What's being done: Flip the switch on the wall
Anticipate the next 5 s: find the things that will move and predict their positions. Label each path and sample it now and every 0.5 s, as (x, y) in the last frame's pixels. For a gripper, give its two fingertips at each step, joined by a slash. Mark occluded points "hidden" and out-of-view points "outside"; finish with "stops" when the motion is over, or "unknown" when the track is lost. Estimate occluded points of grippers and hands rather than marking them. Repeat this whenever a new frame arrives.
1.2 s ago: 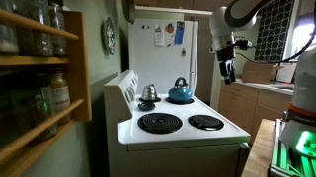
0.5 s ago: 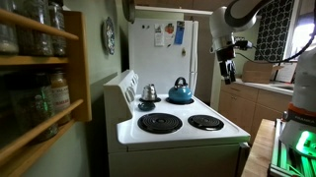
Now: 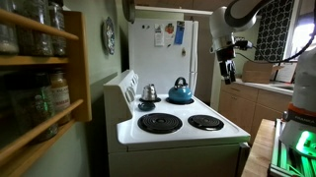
gripper: (233, 82)/(228, 85) (217, 77)/(214, 79) (190, 72)/(187, 68) (165, 67)/(163, 54) (150, 68)/(150, 50) (148, 67)/(148, 49) (122, 51)/(119, 30) (95, 41)/(93, 32) (76, 36)/(76, 36) (70, 36)/(70, 36) (70, 36)/(70, 36)

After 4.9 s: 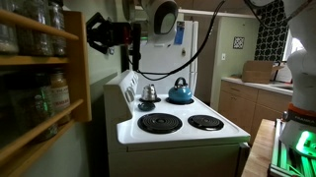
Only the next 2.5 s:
gripper: (70, 36)/(70, 36) (70, 35)/(70, 34) (70, 32)/(70, 32) (73, 25)/(72, 24) (89, 27)/(87, 22) (133, 56)/(125, 40)

